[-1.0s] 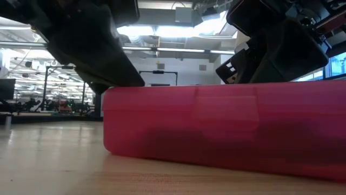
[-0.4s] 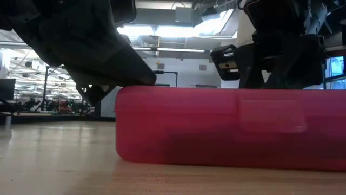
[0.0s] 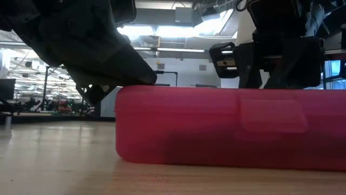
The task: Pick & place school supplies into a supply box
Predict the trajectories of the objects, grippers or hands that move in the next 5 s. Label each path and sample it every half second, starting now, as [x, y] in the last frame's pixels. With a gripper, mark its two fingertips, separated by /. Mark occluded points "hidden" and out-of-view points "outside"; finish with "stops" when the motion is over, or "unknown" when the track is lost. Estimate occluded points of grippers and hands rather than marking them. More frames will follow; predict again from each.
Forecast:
pink plastic supply box: [240, 128] [241, 128] [242, 127] [246, 126] stops
robot's left gripper: [138, 108]/[137, 108] [141, 96]/[141, 96] [138, 87]/[138, 87] outside outside outside [102, 33]/[101, 33] [103, 38]/[103, 38] [95, 37]/[95, 37] [87, 35]/[86, 35] [88, 35]/[88, 35]
robot's right gripper: [264, 130]/[245, 126] [268, 130]/[248, 126] [274, 104]/[253, 102] [309, 1]/[281, 11] outside outside outside/[332, 18] outside/[333, 16] outside/[331, 19] outside/[327, 20] outside/[327, 20]

